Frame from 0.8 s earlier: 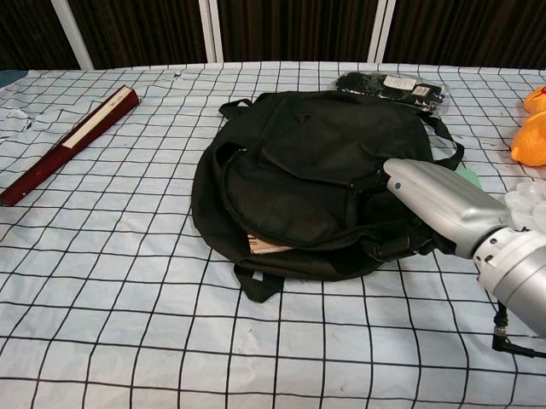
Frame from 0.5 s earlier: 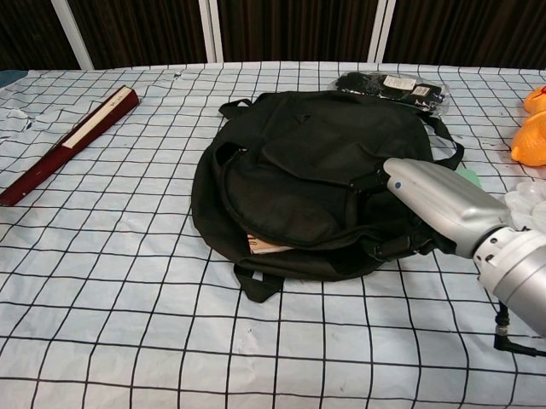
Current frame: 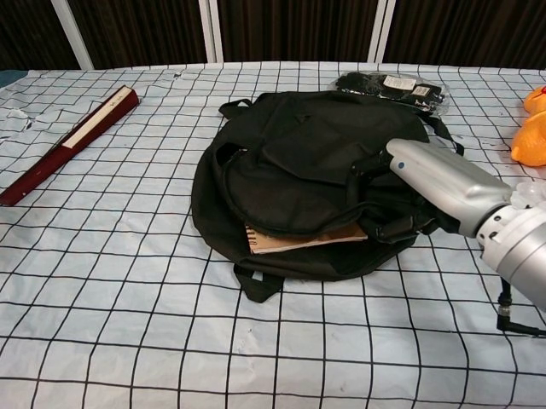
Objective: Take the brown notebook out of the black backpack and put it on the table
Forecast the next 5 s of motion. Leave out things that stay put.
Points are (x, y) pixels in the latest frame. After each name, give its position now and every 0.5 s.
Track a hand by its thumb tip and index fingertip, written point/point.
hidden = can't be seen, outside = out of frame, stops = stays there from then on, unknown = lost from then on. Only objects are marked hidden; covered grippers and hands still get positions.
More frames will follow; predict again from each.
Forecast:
brown spiral notebook: (295, 201) (295, 201) (295, 201) (295, 201) (295, 201) (295, 201) (296, 202) (298, 198) (304, 187) (306, 172) (311, 137)
black backpack: (319, 184) (321, 179) (325, 170) (328, 160) (330, 156) stops
left robot hand: outside outside outside (143, 213)/(186, 151) (202, 224)/(249, 169) (216, 237)/(266, 190) (225, 231)/(269, 194) (241, 225)/(266, 201) (251, 212)/(264, 193) (253, 178)/(257, 162) (259, 122)/(257, 102)
right robot hand: (362, 223)/(352, 204) (370, 141)/(354, 114) (382, 85)/(364, 54) (395, 62)/(379, 30) (402, 54)/(387, 22) (407, 54)/(392, 20) (410, 55)/(395, 20) (413, 54)/(397, 20) stops

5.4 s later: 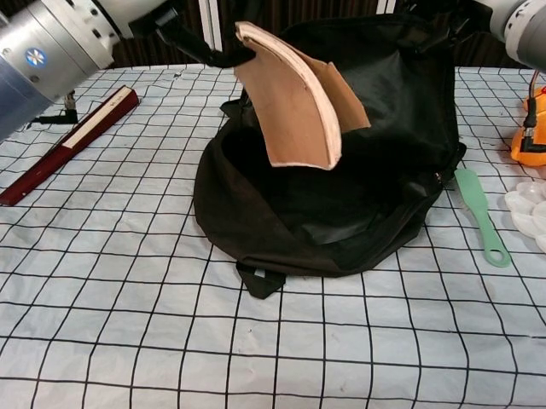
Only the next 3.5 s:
brown spiral notebook: (299, 98) (204, 2) (150, 3) (190, 11) (251, 60) (248, 141) (215, 176) (214, 176)
black backpack: (332, 153) (328, 164) (322, 182) stops
left robot hand: (253, 54)/(247, 24) outside outside outside outside (178, 115)/(187, 86) (112, 158)/(145, 112) outside
right robot hand: (416, 51)/(401, 18) (419, 89)/(396, 58) (454, 182)/(401, 145) (511, 220)/(438, 170) outside outside outside outside

